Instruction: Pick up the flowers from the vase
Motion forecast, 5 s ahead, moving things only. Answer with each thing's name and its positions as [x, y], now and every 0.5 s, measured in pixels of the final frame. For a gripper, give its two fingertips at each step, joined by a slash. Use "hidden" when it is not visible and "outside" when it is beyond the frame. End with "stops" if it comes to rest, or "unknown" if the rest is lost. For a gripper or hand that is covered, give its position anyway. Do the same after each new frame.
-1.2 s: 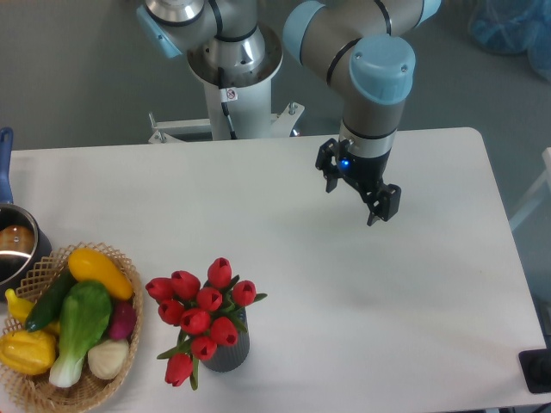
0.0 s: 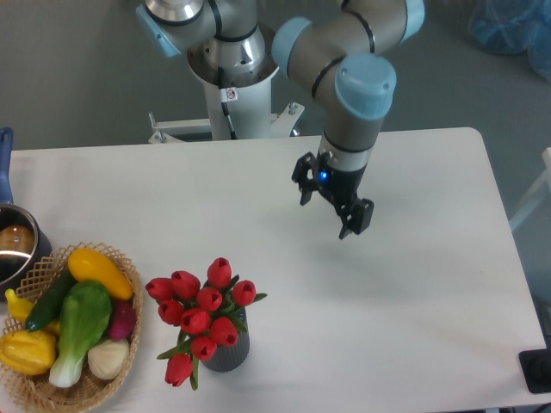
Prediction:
bouquet of red tulips: [204, 317] [204, 317] [204, 317] [204, 317] [204, 317] [204, 317] [202, 316] [199, 314] [197, 313] [203, 312] [213, 297]
gripper: [341, 230]/[305, 200] [344, 255]/[307, 226] [299, 282]/[259, 247] [275, 290]/[233, 250] [270, 315]/[229, 272] [263, 321]/[223, 277] [238, 326]/[202, 280] [223, 321]/[198, 288] [211, 309]/[204, 300] [214, 302]/[210, 297] [230, 288]/[225, 282]

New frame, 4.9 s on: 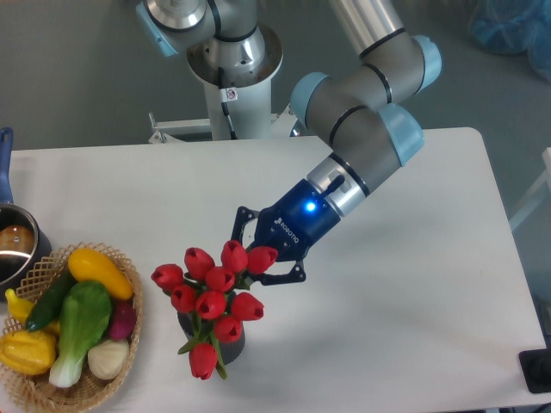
bouquet of red tulips: [214, 300] [203, 274] [221, 262] [238, 246] [255, 231] [272, 216] [319, 220] [354, 248] [370, 260] stops
gripper: [227, 290]/[222, 284] [211, 263]/[206, 256] [229, 256]/[224, 250] [238, 253]/[232, 247] [236, 246]/[230, 240] [272, 222]/[265, 216] [332, 211]/[329, 208] [363, 243]/[362, 242] [388, 255]/[384, 253] [380, 256]/[376, 254] [387, 249]/[383, 247]

